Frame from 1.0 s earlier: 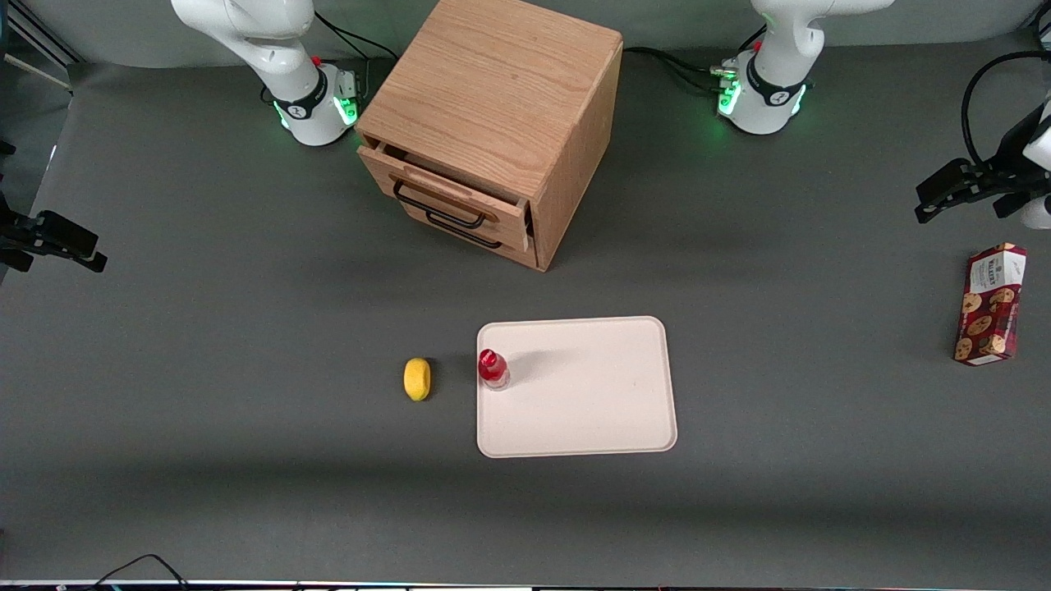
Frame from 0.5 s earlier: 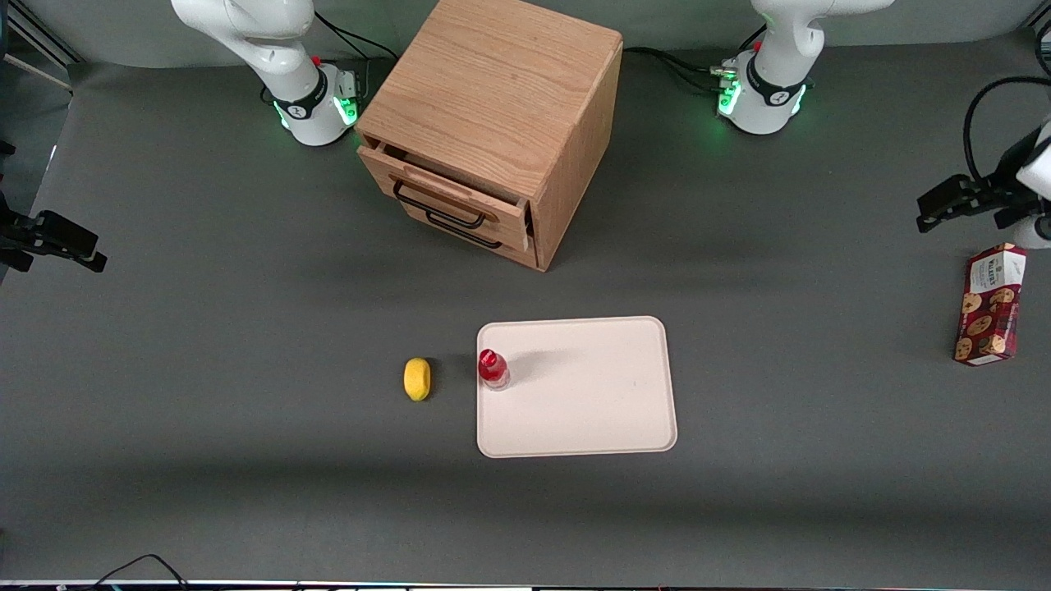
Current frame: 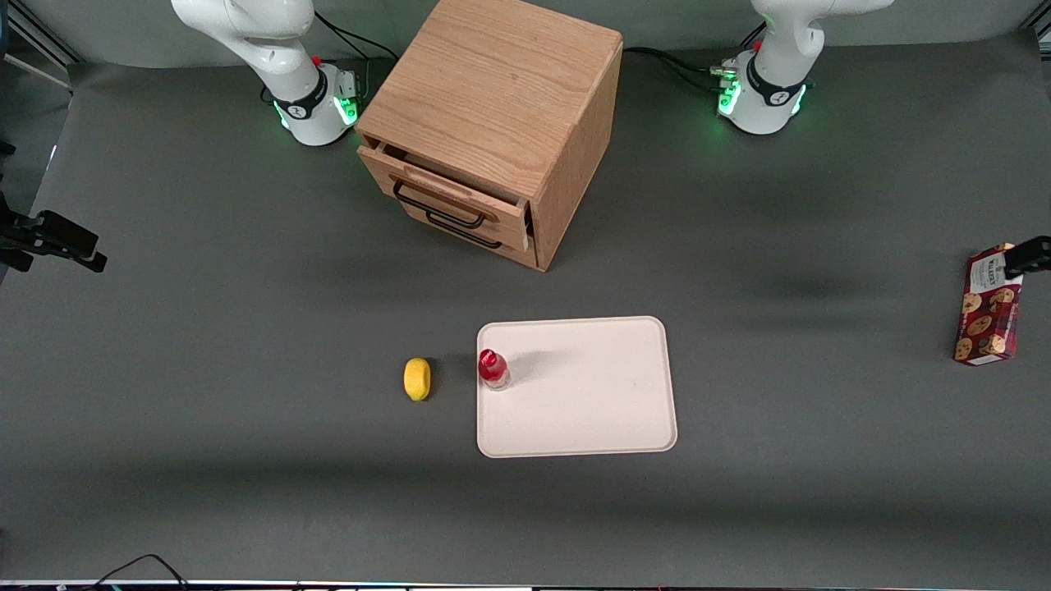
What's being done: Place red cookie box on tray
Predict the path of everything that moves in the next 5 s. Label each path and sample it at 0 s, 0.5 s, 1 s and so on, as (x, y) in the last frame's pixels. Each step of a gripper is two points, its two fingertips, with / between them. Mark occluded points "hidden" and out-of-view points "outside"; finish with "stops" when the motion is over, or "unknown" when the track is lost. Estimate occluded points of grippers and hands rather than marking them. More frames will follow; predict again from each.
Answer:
red cookie box: (990, 305) (990, 305) (990, 305) (990, 305) (993, 305) (1007, 315) (972, 320) (839, 338) (719, 363) (683, 372) (652, 379)
gripper: (1008, 273)/outside (1026, 304)/outside (990, 301)/(1039, 322) (982, 302)/(1027, 320) (984, 308)/(998, 313) (1002, 321)/(1005, 322) (991, 319)/(995, 321) (809, 339)/(812, 339) (701, 380)/(704, 380) (651, 384)/(654, 384) (648, 383)/(656, 382)

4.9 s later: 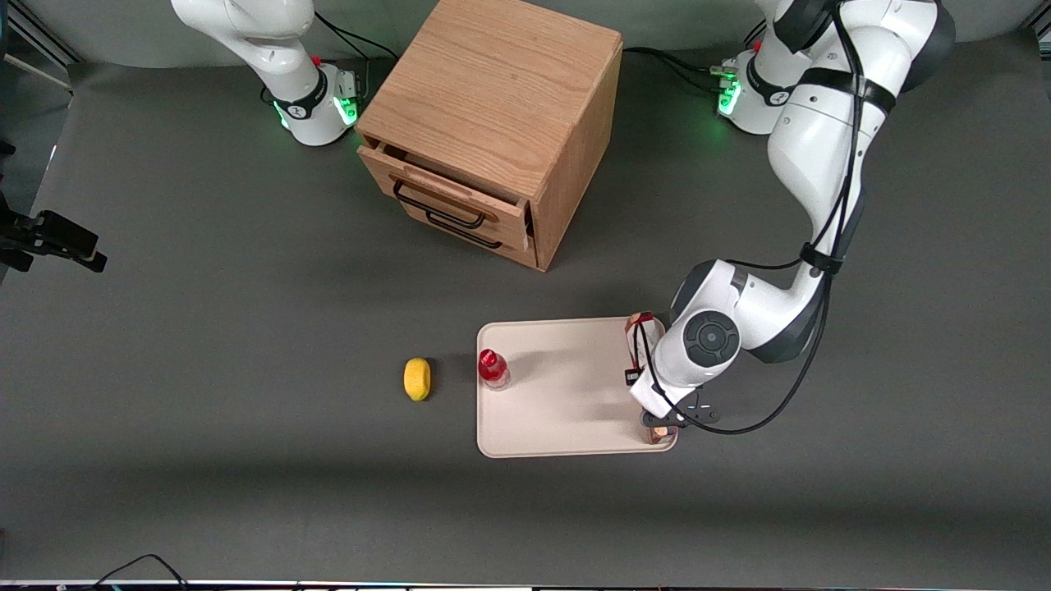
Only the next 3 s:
gripper: (650, 383)/(655, 382) (633, 387)/(672, 384) (652, 399)/(700, 394) (779, 356)/(837, 348) (910, 291)/(979, 285) (929, 207)/(1003, 201) (923, 197)/(997, 195)

